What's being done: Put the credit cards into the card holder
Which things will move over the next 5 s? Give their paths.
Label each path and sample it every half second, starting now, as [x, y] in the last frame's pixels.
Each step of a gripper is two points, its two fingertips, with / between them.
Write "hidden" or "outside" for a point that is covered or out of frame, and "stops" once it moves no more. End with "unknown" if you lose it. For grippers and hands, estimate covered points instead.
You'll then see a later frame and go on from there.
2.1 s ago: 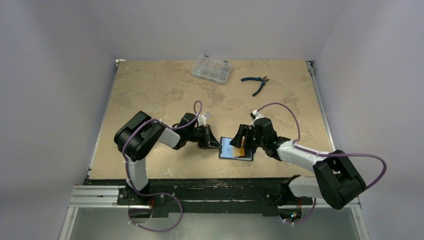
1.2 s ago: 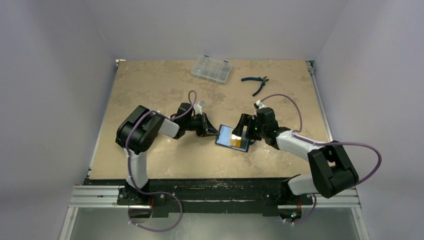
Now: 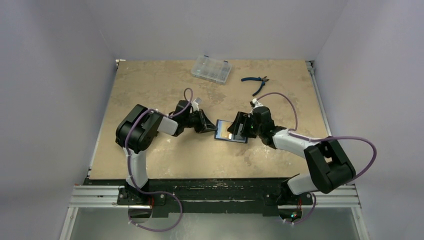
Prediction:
blue card holder: [231, 131] [229, 114] [226, 115] [225, 114] [225, 114] [225, 114] [230, 114] stops
orange credit card: [228, 131] [227, 113] [224, 115] [223, 114] [223, 114] [223, 114] [228, 115] [231, 115] stops
robot's left gripper: [216, 128]/[217, 128] [214, 111]/[214, 111] [211, 112]/[212, 112] [208, 112]/[212, 110] [210, 109]/[220, 105] [214, 111]/[221, 107] [226, 110]/[231, 107] [227, 114]/[234, 111] [220, 111]/[227, 107] stops
robot's right gripper: [228, 129]/[240, 132] [223, 117]/[230, 117] [221, 114]/[225, 114] [221, 114]/[226, 114] [222, 113]/[226, 114] [222, 113]/[225, 114] [237, 106]/[242, 109] [244, 106]/[247, 107] [234, 113]/[235, 114] stops

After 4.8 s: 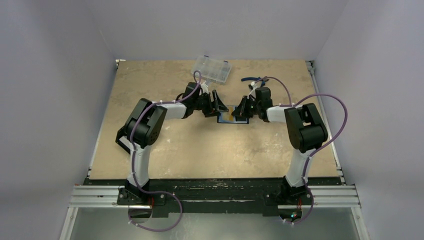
silver credit card with black stripe: hidden hidden hidden hidden hidden [130, 140] [131, 140] [130, 142] [129, 144] [128, 147] [126, 148]
robot's left gripper: [220, 114]/[228, 110] [227, 113]/[233, 110] [234, 112]/[240, 110] [232, 115]/[239, 112] [190, 97]/[202, 95] [115, 138]/[131, 123] [118, 151]/[130, 136] [120, 152]/[131, 137] [118, 153]/[127, 141] [119, 152]/[125, 144] [120, 147]/[122, 144]
robot's right gripper: [233, 114]/[233, 114] [233, 113]/[233, 113] [237, 110]/[239, 111] [241, 108]/[246, 110] [230, 115]/[240, 115] [225, 115]/[234, 114] [222, 115]/[231, 114] stops

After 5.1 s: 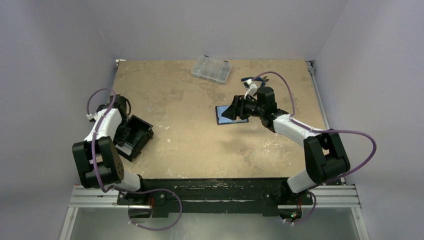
silver credit card with black stripe: [126, 148] [126, 148] [127, 148] [127, 150] [128, 148] [133, 139] [136, 133] stops
black card bin: [132, 138] [132, 138] [132, 138] [133, 138] [135, 136] [140, 128] [142, 122] stops
robot's left gripper: [120, 146]/[121, 145] [116, 149]/[123, 140] [119, 155]/[128, 145] [122, 153]/[127, 148] [123, 151]/[129, 146] [131, 139]/[137, 135] [134, 136]/[143, 129] [134, 132]/[143, 125] [129, 135]/[138, 128] [132, 137]/[140, 130] [132, 137]/[139, 131]

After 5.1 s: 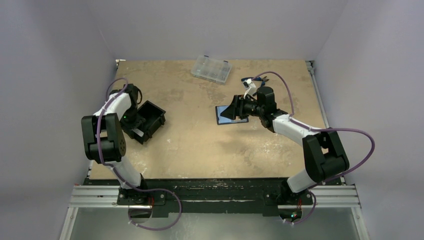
silver credit card with black stripe: [138, 132] [137, 134] [137, 136] [135, 137] [133, 135] [141, 99] [204, 88] [219, 90] [228, 91] [230, 89] [237, 96]
robot's left gripper: [132, 138]/[139, 132] [132, 139]/[139, 132] [131, 138]/[136, 133] [132, 136]/[134, 133] [129, 131]/[130, 131] [136, 98]/[137, 98] [203, 86]/[203, 86] [224, 90]/[224, 90] [227, 89]/[227, 88] [229, 87]/[229, 87] [225, 99]/[229, 93]
robot's right gripper: [221, 114]/[228, 112] [221, 114]/[228, 112] [221, 114]/[228, 112] [221, 114]/[228, 112] [221, 114]/[228, 112] [223, 115]/[231, 113] [229, 111]/[232, 109] [235, 91]/[235, 92] [236, 87]/[237, 89] [235, 88]/[236, 89] [242, 93]/[242, 93]

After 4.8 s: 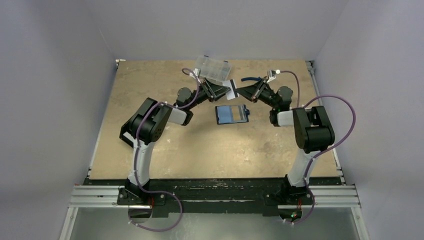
silver credit card with black stripe: [231, 89] [241, 105] [240, 113] [237, 114] [233, 113] [231, 112] [229, 112] [228, 113] [226, 113] stops
robot's left gripper: [229, 90]/[230, 88] [222, 105]/[224, 103] [224, 111]/[224, 110] [223, 111]/[223, 111] [223, 111]/[223, 111] [222, 111]/[222, 111] [220, 111]/[224, 109] [218, 118]/[218, 118] stops
robot's right gripper: [237, 89]/[237, 89] [247, 106]/[247, 106] [245, 112]/[245, 112] [240, 113]/[240, 113] [239, 111]/[239, 111] [235, 110]/[235, 110] [235, 111]/[235, 111] [235, 111]/[235, 111] [230, 113]/[231, 113] [233, 110]/[236, 110] [225, 112]/[227, 112]

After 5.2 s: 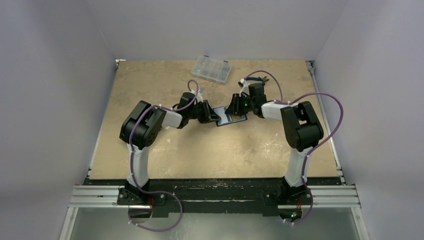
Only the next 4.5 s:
blue card holder: [230, 115] [232, 115] [232, 115] [232, 115] [233, 115] [233, 115] [234, 115] [236, 114] [242, 114] [250, 113]
orange credit card: [236, 114] [237, 115] [237, 115] [238, 115] [238, 115] [239, 115] [239, 115] [242, 114] [248, 114] [256, 113]
silver credit card with black stripe: [225, 115] [227, 115] [227, 115] [226, 115] [226, 115] [227, 115] [228, 115] [230, 114] [236, 113] [245, 112]
robot's left gripper: [219, 119]/[220, 118] [216, 116]/[217, 116] [217, 118]/[217, 118] [218, 116]/[220, 115] [222, 119]/[224, 117] [220, 117]/[224, 115] [223, 118]/[226, 117] [226, 116]/[229, 114] [236, 109]/[239, 107] [244, 111]/[247, 109]
robot's right gripper: [225, 113]/[229, 112] [223, 114]/[230, 112] [224, 116]/[230, 114] [226, 115]/[231, 114] [228, 115]/[232, 114] [228, 115]/[231, 114] [228, 115]/[231, 114] [227, 113]/[233, 114] [237, 107]/[243, 111] [251, 104]/[256, 111]

